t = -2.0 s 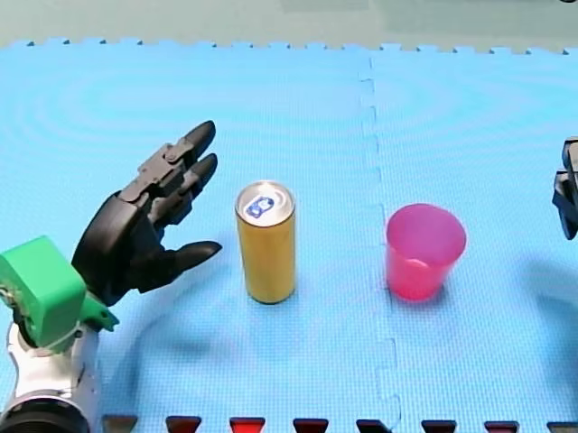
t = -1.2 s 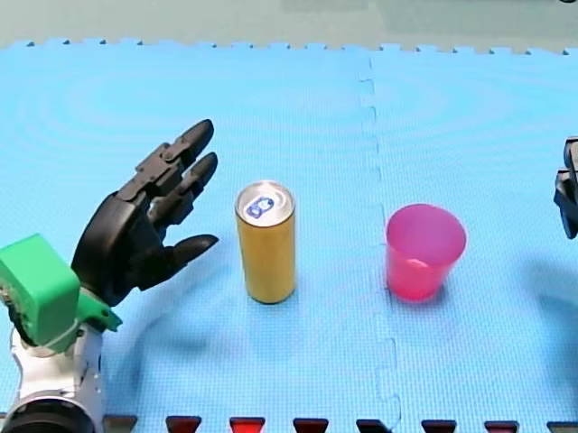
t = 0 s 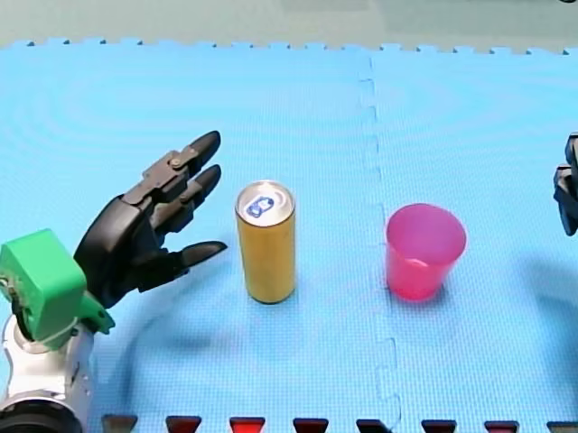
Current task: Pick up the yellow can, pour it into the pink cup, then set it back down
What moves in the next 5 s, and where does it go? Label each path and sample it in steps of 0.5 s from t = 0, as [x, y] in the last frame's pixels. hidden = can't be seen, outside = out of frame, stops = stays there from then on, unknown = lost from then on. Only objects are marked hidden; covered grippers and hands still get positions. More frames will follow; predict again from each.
yellow can: [267, 243] [267, 243] [267, 243] [268, 243] [269, 243] [269, 243] [272, 242] [276, 241] [281, 235] [263, 220] [258, 218]
robot's left hand: [218, 200] [216, 203] [230, 221] [258, 235] [266, 232] [266, 214] [271, 217] [283, 222] [293, 206] [283, 202] [278, 202]
robot's right hand: [564, 204] [565, 203] [565, 202] [566, 203] [567, 206] [569, 208] [570, 208] [572, 210] [574, 212] [576, 210] [569, 209]

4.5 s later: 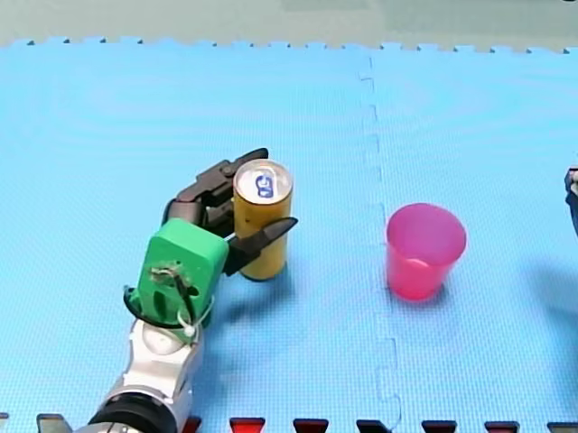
yellow can: [263, 220] [258, 218] [269, 148] [296, 113] [338, 107] [351, 117] [340, 116] [337, 121] [344, 124] [350, 124] [319, 134]
robot's left hand: [283, 202] [278, 202] [291, 131] [318, 110] [355, 109] [370, 121] [366, 125] [362, 133] [367, 137] [375, 137] [336, 125]
robot's right hand: [576, 210] [569, 209] [557, 208] [550, 210] [546, 210] [543, 211] [540, 211] [540, 214] [539, 215] [540, 215] [545, 215]

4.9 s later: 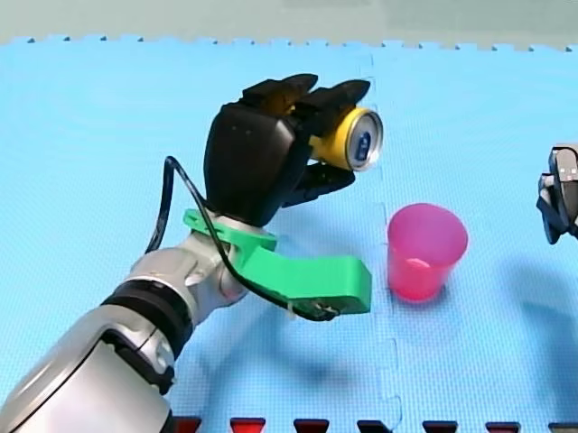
yellow can: [322, 132] [310, 144] [303, 160] [276, 172] [274, 191] [273, 211] [273, 219] [275, 227] [276, 230] stops
robot's left hand: [342, 132] [329, 129] [325, 147] [285, 146] [275, 162] [292, 193] [296, 206] [300, 212] [296, 221] [297, 229] [272, 241]
robot's right hand: [544, 215] [544, 216] [542, 218] [550, 218] [549, 217] [549, 218] [548, 217] [551, 218] [557, 222] stops

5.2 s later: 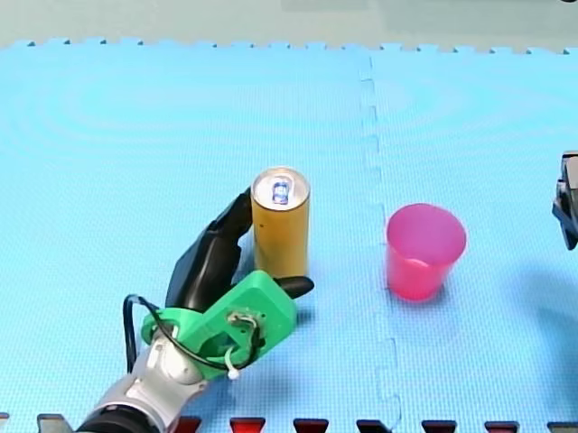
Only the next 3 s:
robot's left hand: [272, 240] [274, 237] [261, 215] [237, 211] [225, 212] [231, 230] [234, 230]

